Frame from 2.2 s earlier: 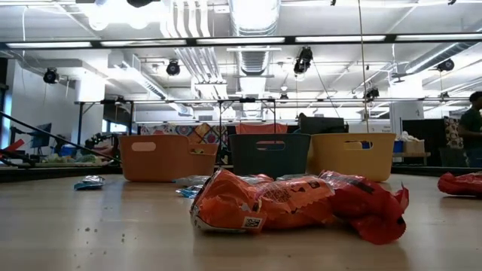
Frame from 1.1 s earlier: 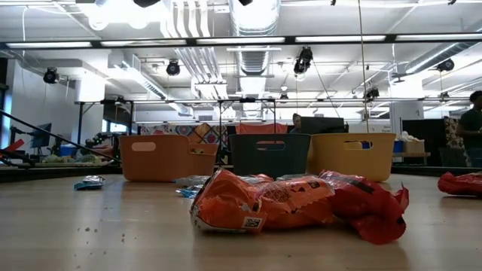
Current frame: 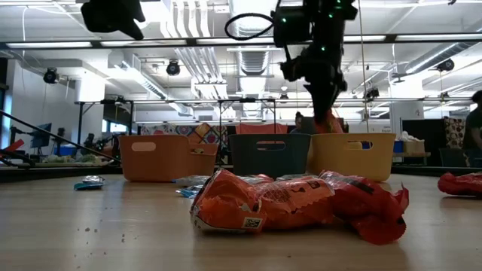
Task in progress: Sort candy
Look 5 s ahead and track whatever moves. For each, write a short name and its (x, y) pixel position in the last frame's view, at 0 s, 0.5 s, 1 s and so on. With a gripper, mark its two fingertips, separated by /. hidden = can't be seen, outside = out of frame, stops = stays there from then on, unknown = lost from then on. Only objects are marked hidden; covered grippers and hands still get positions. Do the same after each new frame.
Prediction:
orange candy packet: (328, 128) (334, 142) hidden hidden hidden hidden hidden hidden hidden hidden hidden
silver and blue candy bar: (90, 183) (90, 183) (90, 183) (90, 183) (90, 183) (90, 183) (90, 183) (88, 184) (71, 184) (66, 184) (67, 184)
robot's left gripper: (139, 38)/(141, 23) (126, 47)/(130, 34) (119, 55)/(125, 43) (102, 75)/(112, 66) (81, 125)/(99, 117) (75, 164)/(99, 155) (68, 189)/(93, 184) (78, 188)/(89, 187) (53, 174)/(53, 174) (63, 148)/(63, 148) (46, 181)/(64, 182)
robot's right gripper: (320, 123)/(321, 123) (325, 138)/(325, 138) (322, 137)/(326, 137) (311, 103)/(319, 106) (283, 57)/(293, 65) (277, 49)/(287, 58) stops

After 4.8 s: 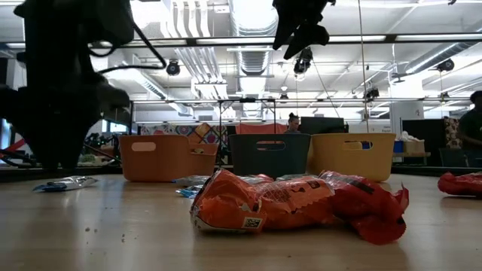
silver and blue candy bar: (66, 184) (67, 185) (72, 186) (76, 186) (73, 186) (73, 186) (73, 186) (73, 186) (77, 187) (80, 186) (79, 179)
robot's left gripper: (50, 171)/(65, 171) (53, 183)/(69, 184) (55, 186)/(55, 186) (43, 157)/(43, 157) (51, 108)/(51, 108) (59, 122)/(54, 118) (83, 122)/(68, 115) (88, 153)/(76, 151) (82, 189)/(72, 193) (81, 201)/(79, 203) (78, 189)/(76, 190)
robot's right gripper: (277, 49)/(286, 58) (276, 49)/(286, 58) (276, 49)/(286, 58) (276, 49)/(286, 58) (271, 14)/(272, 33) outside/(237, 18) outside/(244, 19) (235, 4)/(245, 25) (240, 18)/(251, 38) stops

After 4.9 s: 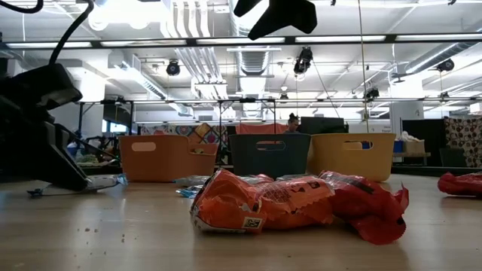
silver and blue candy bar: (78, 185) (80, 154) (118, 98) (156, 84) (170, 117) (168, 130) hidden hidden hidden hidden hidden
red candy packet: (463, 184) (463, 184) (463, 184) (463, 184) (463, 184) (463, 184) (463, 184) (463, 184) (463, 184) (407, 143) (337, 91)
robot's left gripper: (80, 194)/(79, 195) (84, 156)/(82, 155) (129, 57)/(129, 54) (169, 86)/(170, 85) (169, 123)/(171, 123) (170, 130)/(174, 129) (182, 96)/(189, 92) outside outside outside outside
robot's right gripper: (240, 18)/(251, 38) (240, 18)/(251, 38) (238, 18)/(252, 39) (245, 16)/(257, 33) (267, 16)/(277, 30) (274, 22)/(286, 36) (304, 8)/(317, 32) (444, 32)/(446, 56) outside outside (411, 115)/(412, 118)

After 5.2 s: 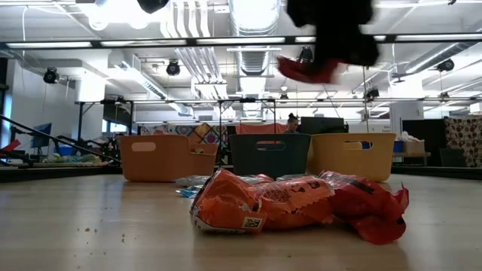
orange candy packet with QR code: (227, 204) (227, 204) (227, 204) (227, 204) (227, 204) (227, 204) (227, 204) (227, 204) (222, 204) (210, 203) hidden
robot's left gripper: outside outside outside (177, 16)/outside (120, 35)/(125, 3) (101, 62)/(123, 21) (152, 143)/(188, 115) (197, 171)/(234, 156) (193, 187)/(229, 175) (206, 185)/(208, 185) (243, 25)/(243, 25)
robot's right gripper: (308, 77)/(309, 78) (262, 86)/(266, 88) (259, 85)/(270, 90) (250, 49)/(261, 64) (384, 24)/(392, 42) (396, 0)/(398, 24) outside/(376, 15) outside/(375, 15) outside/(375, 15) outside/(374, 14) outside

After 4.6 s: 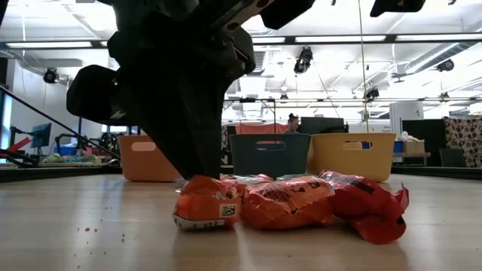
orange candy packet with QR code: (207, 203) hidden hidden hidden hidden hidden (298, 55) (339, 126) (341, 139) hidden hidden
robot's left gripper: (207, 181)/(207, 181) outside outside outside outside outside outside outside outside outside outside
robot's right gripper: outside/(374, 14) outside outside outside outside outside (300, 64)/(300, 64) (332, 121)/(332, 121) (338, 132)/(338, 132) (333, 132)/(340, 132) (313, 72)/(325, 80)

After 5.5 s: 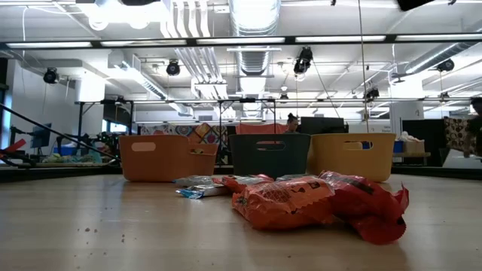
red candy packet: hidden hidden hidden hidden hidden hidden hidden (98, 21) (241, 15) (248, 69) (255, 109)
robot's left gripper: outside outside outside outside outside outside outside (147, 9)/(147, 8) (246, 14)/(247, 13) (253, 76)/(253, 76) (261, 107)/(261, 107)

